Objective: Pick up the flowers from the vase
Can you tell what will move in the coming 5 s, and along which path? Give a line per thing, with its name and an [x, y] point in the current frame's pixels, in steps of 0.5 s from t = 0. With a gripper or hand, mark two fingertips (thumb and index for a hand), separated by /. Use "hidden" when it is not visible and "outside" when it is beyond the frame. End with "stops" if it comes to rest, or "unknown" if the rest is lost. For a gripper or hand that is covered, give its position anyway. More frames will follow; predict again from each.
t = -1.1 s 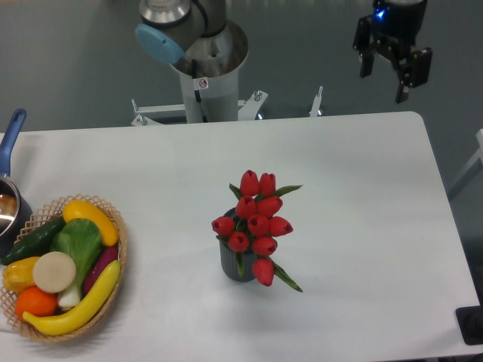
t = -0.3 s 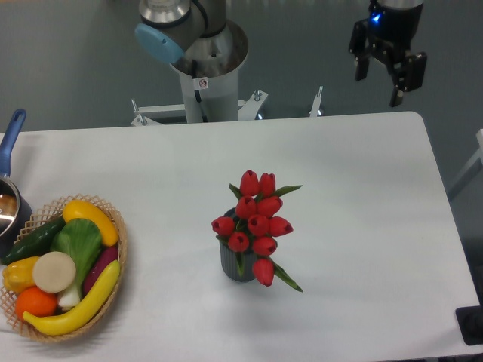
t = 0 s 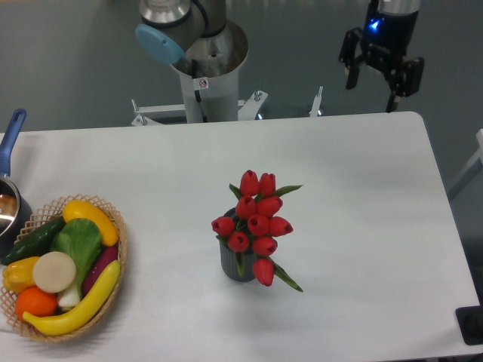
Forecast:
red tulip bouquet: [256, 225] [256, 225] [256, 225] [232, 224] [194, 223] [195, 225] [195, 225] [195, 225] [194, 226] [196, 227] [194, 215]
dark grey ribbed vase: [239, 245] [239, 245] [239, 245] [228, 243] [209, 240] stops
human hand: outside outside [208, 359]/[214, 329] [212, 310]/[245, 284] [187, 311]/[218, 280] outside outside outside outside outside outside
gripper: [390, 109]/[352, 88] [368, 127]/[328, 107] [366, 150]/[326, 129] [347, 170]/[308, 147] [336, 179]/[297, 154] [273, 203]/[239, 172] [239, 219]/[209, 186] [222, 233]/[194, 198] [211, 244]/[184, 209] [205, 238]/[192, 221] [203, 231]/[190, 216]

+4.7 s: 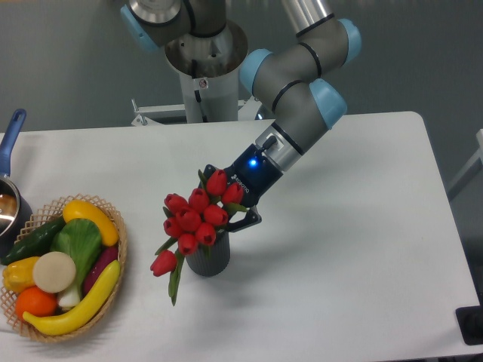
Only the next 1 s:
red tulip bouquet: [197, 227] [192, 205] [191, 174]
gripper: [203, 236]/[192, 222] [196, 215]/[181, 200] [191, 191]/[173, 174]

